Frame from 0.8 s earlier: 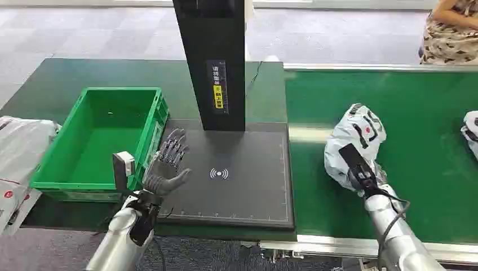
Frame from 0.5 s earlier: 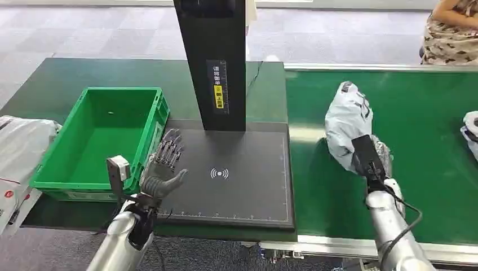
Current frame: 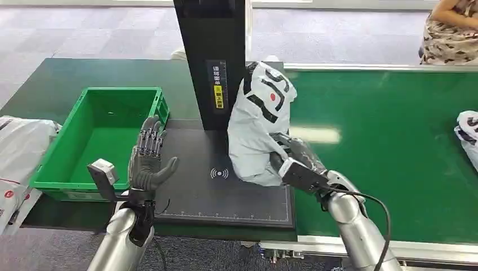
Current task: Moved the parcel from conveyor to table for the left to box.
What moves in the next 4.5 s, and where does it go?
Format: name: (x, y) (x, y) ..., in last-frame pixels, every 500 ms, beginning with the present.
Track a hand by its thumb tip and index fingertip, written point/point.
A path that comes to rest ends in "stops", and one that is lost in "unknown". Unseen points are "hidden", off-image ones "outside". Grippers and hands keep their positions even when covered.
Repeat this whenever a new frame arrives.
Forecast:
white plastic parcel with black logo: (260, 124) (239, 156) (226, 184) (223, 197) (220, 197) (197, 178) (149, 135) (117, 116) (113, 128) (114, 130)
white plastic parcel with black logo: (474, 144) (472, 147) (470, 148) (468, 150) (466, 152) (463, 153) (460, 154) (457, 155) (454, 156) (453, 156)
left robot hand: (176, 159)/(158, 117) (176, 159)/(158, 117) (180, 156)/(157, 118) (196, 172)/(189, 140) (204, 179)/(206, 159) (182, 161)/(178, 152) (129, 131)/(119, 122) (97, 116)/(86, 106) (93, 121)/(81, 103) (88, 120)/(69, 91)
right robot hand: (273, 155)/(271, 135) (260, 184)/(254, 166) (256, 191)/(250, 154) (265, 184)/(271, 130) (275, 180)/(289, 122) (280, 178)/(296, 120) (281, 177)/(299, 117) (281, 176)/(298, 116) (278, 175)/(295, 116) (277, 176)/(294, 117)

